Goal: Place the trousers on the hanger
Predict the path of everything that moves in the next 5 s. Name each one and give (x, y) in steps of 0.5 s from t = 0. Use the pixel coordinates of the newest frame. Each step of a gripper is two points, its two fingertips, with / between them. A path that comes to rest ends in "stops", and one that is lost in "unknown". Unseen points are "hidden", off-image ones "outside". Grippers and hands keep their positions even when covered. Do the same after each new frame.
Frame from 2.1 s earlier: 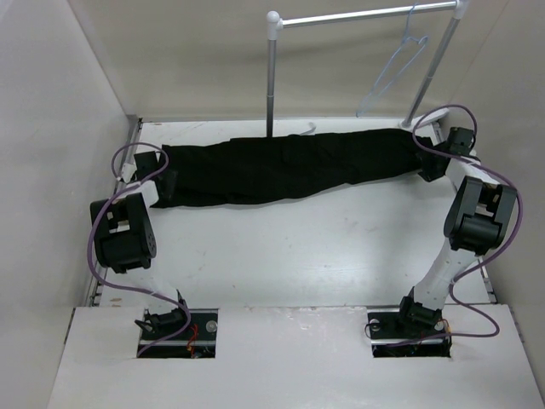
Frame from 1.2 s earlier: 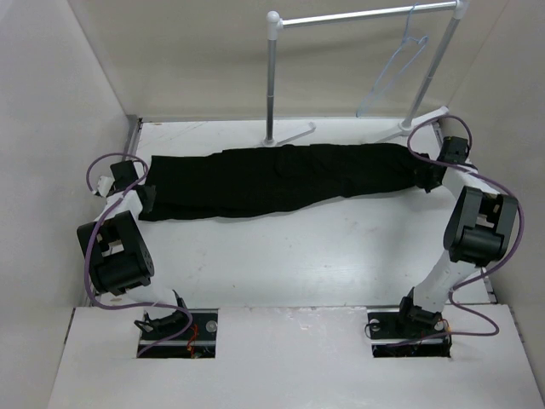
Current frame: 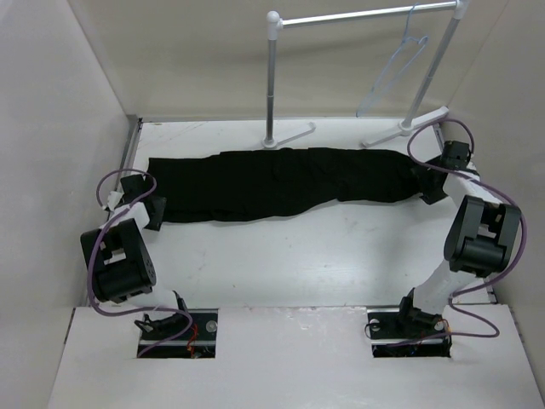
black trousers: (278, 183) (273, 189) (279, 194) (285, 199) (291, 203) (298, 204) (316, 200) (298, 193) (274, 194) (256, 203) (259, 204)
robot's left gripper: (160, 221)/(163, 208) (148, 220)/(148, 218) (145, 227)/(148, 219) (148, 201)/(158, 183) (201, 198)/(215, 186) (192, 207)/(205, 194) (185, 195)/(199, 180) (164, 186)/(178, 169) (141, 189)/(153, 170) (128, 195)/(136, 174) (209, 190)/(220, 180)
robot's right gripper: (412, 178)/(421, 195) (412, 194)/(413, 195) (424, 213)/(426, 220) (431, 191)/(438, 214) (422, 212)/(427, 232) (441, 210)/(441, 212) (442, 161)/(444, 162) (356, 126)/(358, 127) (261, 128)/(263, 129) (189, 185)/(211, 185) (299, 175)/(304, 176)

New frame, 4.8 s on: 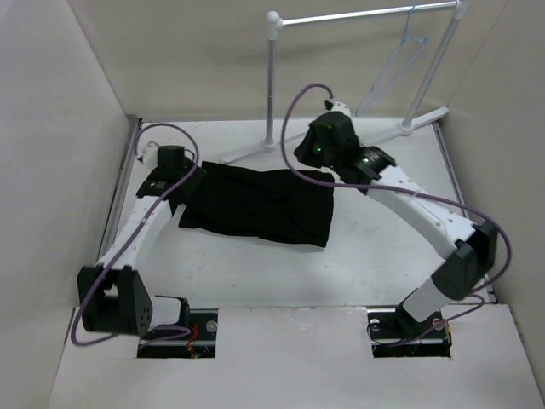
black trousers: (259, 204) (259, 204) (259, 207) (258, 209) (254, 213) (245, 222) (242, 227) stops
robot's left gripper: (187, 188)/(200, 174) (214, 184)/(219, 181) (197, 210)/(201, 208) (196, 195)/(203, 189) (210, 193)/(216, 188) (184, 213)/(192, 204) (253, 209)/(257, 206) (247, 238)/(252, 235) (243, 209)/(248, 206) (241, 198)/(248, 194) (256, 200)/(262, 197)
robot's right gripper: (293, 153)/(294, 153) (281, 209)/(295, 210) (284, 234)/(284, 234) (299, 225)/(305, 225) (322, 221)/(334, 227) (316, 229)/(327, 235) (297, 192)/(297, 192) (288, 195)/(290, 196) (300, 209)/(301, 210) (307, 209)/(317, 216) (389, 88)/(393, 92)

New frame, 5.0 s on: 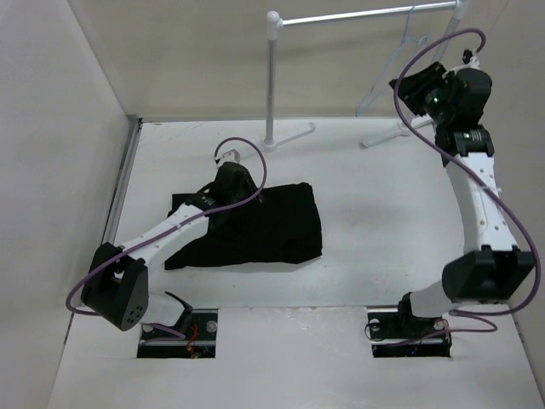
light blue wire hanger: (394, 66) (396, 62) (399, 54) (371, 108) (352, 163) (345, 182) (339, 196) (332, 212) (324, 217) (322, 217) (313, 216)
robot's left gripper: (256, 200)/(263, 197) (255, 202)/(262, 199) (250, 202)/(264, 196) (270, 143)/(281, 138) (320, 154)/(335, 151) (332, 166)/(343, 166) (339, 174)/(342, 174) (326, 197)/(328, 197) (319, 206)/(321, 206) (314, 204)/(315, 203) (308, 206)/(309, 206)
robot's right gripper: (390, 82)/(396, 88) (373, 79)/(376, 82) (372, 69)/(372, 69) (358, 116)/(358, 116) (328, 184)/(328, 184) (325, 203)/(325, 203) (326, 211)/(326, 211) (344, 218)/(345, 218) (325, 218)/(330, 220) (316, 217)/(324, 221) (314, 216)/(314, 216)

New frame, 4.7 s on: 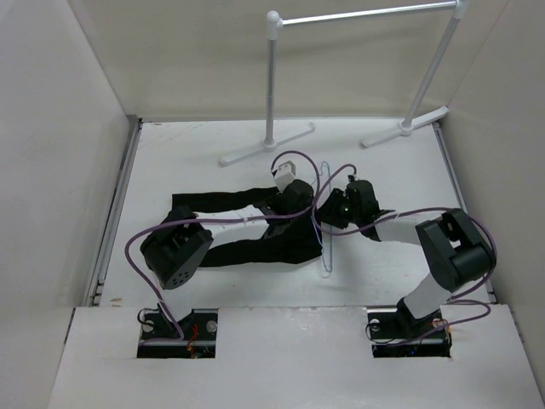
black trousers: (242, 227) (255, 224) (267, 222) (274, 219) (276, 218) (281, 215) (289, 205) (291, 196) (292, 204) (295, 208) (309, 189)
light blue wire hanger: (323, 216) (306, 215) (289, 214) (272, 217) (276, 212) (284, 202) (297, 186) (301, 170) (301, 168) (302, 160) (315, 141)
robot's left gripper: (312, 205)/(314, 204) (298, 211)/(300, 210) (274, 208)/(276, 207) (260, 209)/(262, 209) (267, 205)/(269, 204) (286, 182)/(288, 182) (304, 145)/(307, 145) (305, 146)/(307, 146) (303, 142)/(306, 142) (297, 125)/(308, 124) (262, 97)/(274, 92)
robot's right gripper: (313, 215)/(320, 219) (321, 212)/(321, 212) (337, 204)/(337, 204) (348, 210)/(348, 210) (350, 209)/(352, 212) (352, 190)/(362, 198) (308, 182)/(318, 179) (278, 196)/(284, 194) (285, 192)/(285, 192) (299, 179)/(299, 179) (317, 152)/(317, 152)

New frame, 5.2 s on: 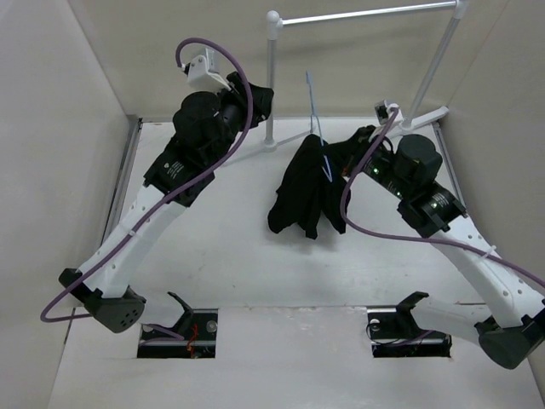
black trousers: (313, 183) (337, 182) (350, 205) (359, 220) (359, 220) (359, 221) (359, 221) (354, 218) (344, 209) (344, 193) (344, 183)
light blue wire hanger: (318, 135) (348, 118) (336, 176) (329, 211) (329, 211) (330, 212) (333, 213) (334, 208) (338, 193) (347, 174) (350, 158)
robot's left gripper: (258, 94)/(270, 90) (251, 129)/(261, 124) (274, 147)/(285, 143) (293, 178)/(304, 173) (289, 180)/(299, 176) (295, 177)/(301, 173) (298, 186)/(306, 181) (302, 180)/(304, 179) (333, 135)/(335, 134) (362, 116)/(365, 116) (360, 113)/(363, 113)
robot's right gripper: (322, 145)/(322, 145) (377, 80)/(377, 80) (390, 92)/(390, 92) (316, 204)/(322, 204) (310, 212)/(322, 213) (312, 216)/(325, 218) (324, 204)/(339, 207) (326, 211)/(341, 214) (331, 208)/(347, 211) (335, 201)/(348, 201) (334, 190)/(334, 190)

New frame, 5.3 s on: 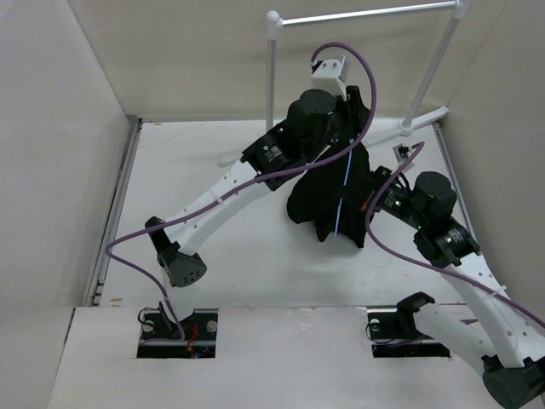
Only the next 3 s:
black trousers: (334, 187) (354, 161) (381, 100) (376, 96) (381, 102) (379, 103) (381, 110)
light blue wire hanger: (347, 158) (363, 139) (387, 71) (389, 55) (392, 60) (390, 67) (393, 72)
robot's left gripper: (353, 110)/(368, 111) (292, 82)/(332, 78) (229, 127)/(261, 114) (230, 166)/(259, 153) (235, 171)/(263, 157) (236, 172)/(263, 158) (244, 193)/(273, 183)
robot's right gripper: (336, 188)/(336, 188) (351, 149)/(351, 149) (370, 75)/(370, 75) (374, 63)/(374, 63) (377, 71)/(377, 71) (379, 66)/(390, 81) (403, 120)/(416, 137)

